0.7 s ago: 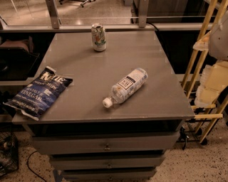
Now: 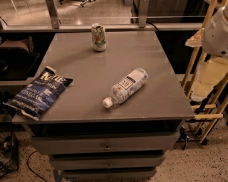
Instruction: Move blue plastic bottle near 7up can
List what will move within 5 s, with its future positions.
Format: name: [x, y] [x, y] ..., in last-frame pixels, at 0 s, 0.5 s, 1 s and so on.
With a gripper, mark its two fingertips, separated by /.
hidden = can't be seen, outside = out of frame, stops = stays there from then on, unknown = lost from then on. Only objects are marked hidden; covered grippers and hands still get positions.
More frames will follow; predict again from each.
clear plastic bottle with blue label: [127, 87] [127, 87] [127, 87] [127, 87] [127, 87] [127, 86] [126, 86] [126, 85] [128, 78] [129, 72] [126, 69]
robot gripper: [186, 44]/[194, 99] [165, 47]/[182, 94] [145, 49]/[169, 89] [134, 53]/[161, 90] [126, 57]/[155, 93] [126, 63]/[149, 92] [126, 68]/[142, 91] [127, 71]/[139, 89] [131, 65]/[142, 83] [135, 60]/[145, 77] [131, 56]/[141, 73]

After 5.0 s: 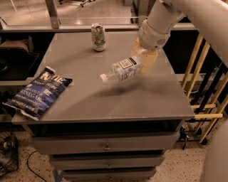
clear plastic bottle with blue label: [126, 69] [116, 59] [111, 53] [109, 50] [109, 49] [108, 49] [107, 48] [107, 47] stops
robot gripper: [131, 56]/[141, 73] [120, 46]/[131, 63] [116, 42]/[125, 57] [116, 41]/[122, 55] [116, 41]/[120, 55] [115, 41]/[120, 55] [114, 41]/[119, 55] [112, 29]/[120, 60] [113, 27]/[122, 61] [118, 18]/[126, 55] [122, 15]/[132, 53]

